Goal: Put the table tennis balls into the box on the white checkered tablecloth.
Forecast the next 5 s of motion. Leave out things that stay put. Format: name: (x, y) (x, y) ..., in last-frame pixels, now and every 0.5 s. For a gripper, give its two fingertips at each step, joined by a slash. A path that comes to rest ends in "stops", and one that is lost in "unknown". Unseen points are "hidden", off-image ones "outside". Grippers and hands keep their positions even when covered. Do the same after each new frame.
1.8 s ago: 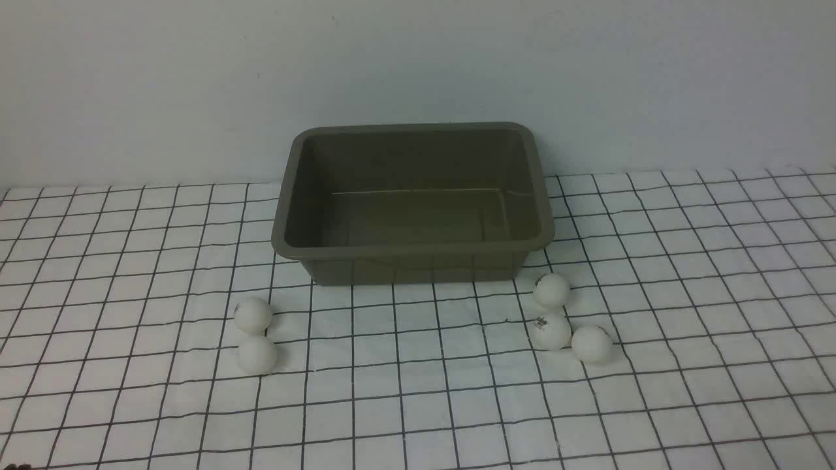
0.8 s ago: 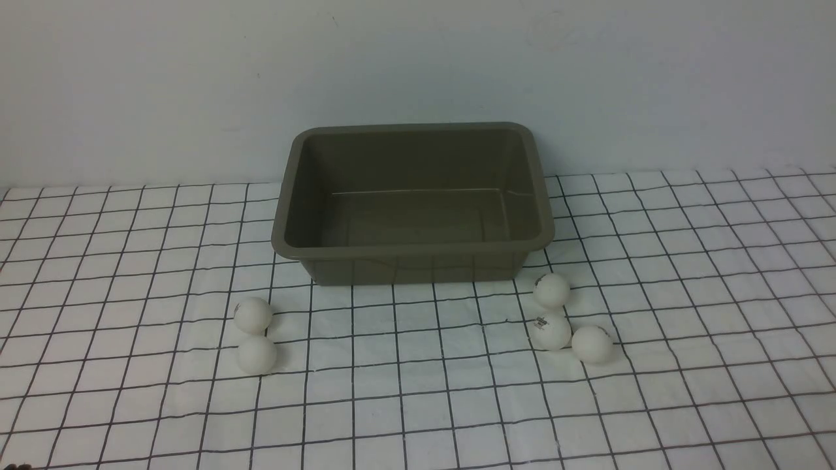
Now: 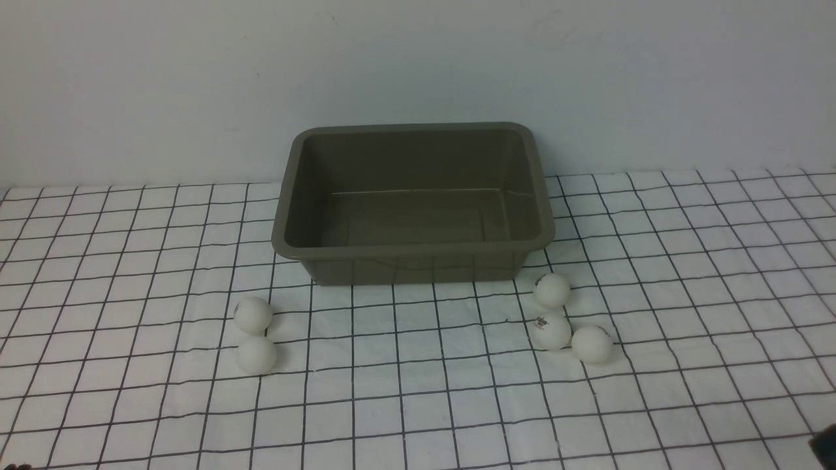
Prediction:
robot's right gripper: (828, 443)/outside outside outside outside (766, 339)/(784, 335) (712, 354)/(728, 351) (615, 303)/(628, 294) (611, 314)/(631, 299) (584, 346)/(625, 314) (571, 350)/(609, 318) (569, 359)/(605, 327)

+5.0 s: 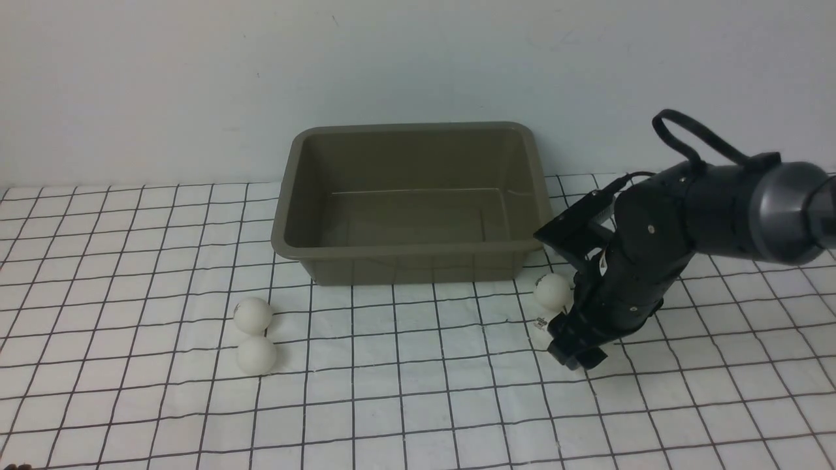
white table tennis ball: hidden hidden hidden hidden (495, 230) (490, 216) (490, 207) (494, 213) (492, 222) (490, 217) (488, 213)
robot's right gripper: (569, 359)/(605, 327) (581, 363)/(608, 338) (597, 327)/(623, 305) (506, 176)/(534, 157) (474, 200)/(501, 180) (501, 154)/(532, 131) (519, 159)/(555, 139) (573, 272)/(610, 252) (559, 320)/(595, 303) (540, 322)/(574, 305) (537, 342)/(569, 325)

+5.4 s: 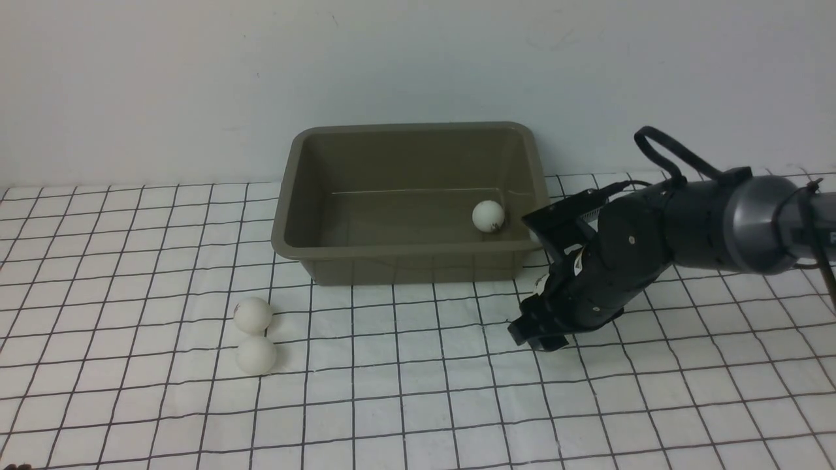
white table tennis ball: hidden hidden hidden hidden (441, 228) (437, 217) (429, 209) (423, 207) (424, 211) (427, 215) (428, 217)
robot's right gripper: (535, 338)/(565, 322) (531, 358)/(558, 340) (443, 173)/(472, 152) (422, 214)/(445, 193) (427, 221)/(453, 198) (518, 161)/(549, 135) (567, 191)/(601, 174) (568, 277)/(599, 256) (542, 293)/(570, 269) (538, 283)/(566, 260) (536, 304)/(563, 282)

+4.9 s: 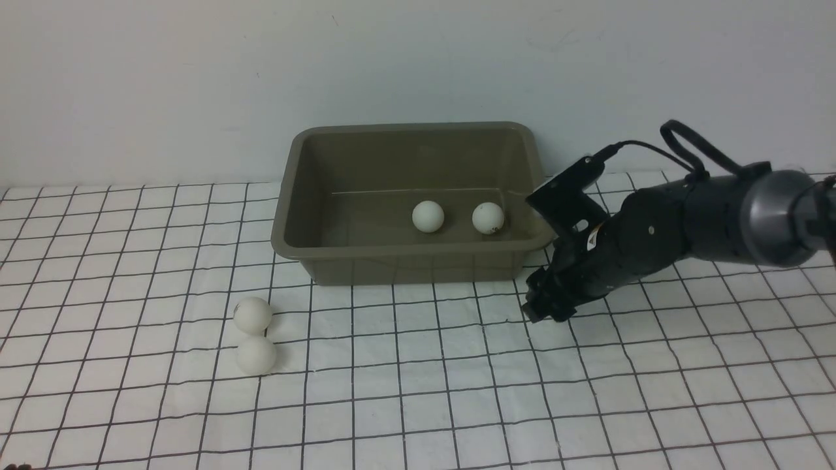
white table tennis ball: hidden hidden hidden hidden hidden hidden (467, 231) (459, 223) (455, 218) stops
robot's left gripper: outside outside outside outside outside outside outside outside outside outside (71, 462)/(71, 462)
robot's right gripper: (536, 300)/(564, 278) (538, 307)/(562, 288) (541, 293)/(568, 273) (486, 183)/(514, 165) (459, 203)/(484, 187) (457, 204)/(483, 187) (453, 205)/(484, 186) (458, 141)/(491, 120) (617, 86)/(648, 64) (734, 220)/(774, 199) (769, 375)/(806, 353)

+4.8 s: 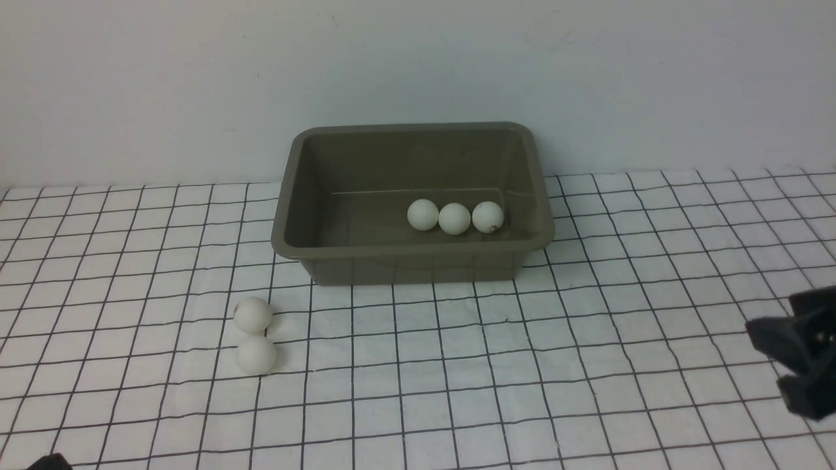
robot's left gripper: outside (61, 431)/(61, 431) (39, 417)/(39, 417) (15, 361)/(18, 362) (127, 246)/(163, 261) (190, 236)/(224, 250) (194, 247)/(232, 266) (221, 270)/(258, 290) (222, 287)/(258, 306) (234, 301)/(270, 317) (237, 301)/(273, 318)
robot's right gripper: (754, 311)/(791, 290) (808, 414)/(826, 405) outside outside stops

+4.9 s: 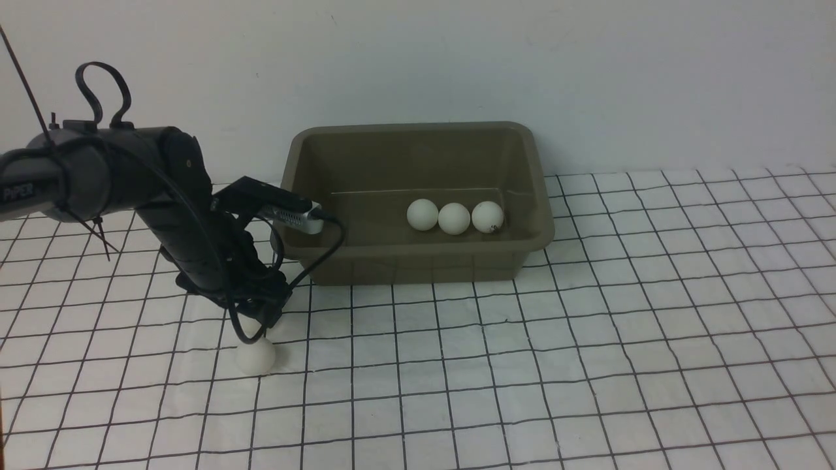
white table tennis ball: (252, 316) (252, 316) (239, 309) (189, 244) (306, 211) (359, 227) (376, 212) (397, 201) (403, 201) stops
robot's left gripper: (237, 302)/(272, 318) (242, 309)/(278, 324) (248, 303)/(274, 314) (174, 251)/(203, 266) (318, 186)/(344, 202) (341, 190)/(376, 215) (297, 149)/(337, 176) (241, 290)/(283, 317) (221, 326)/(260, 352) (245, 325)/(285, 345) (249, 349)/(288, 367)

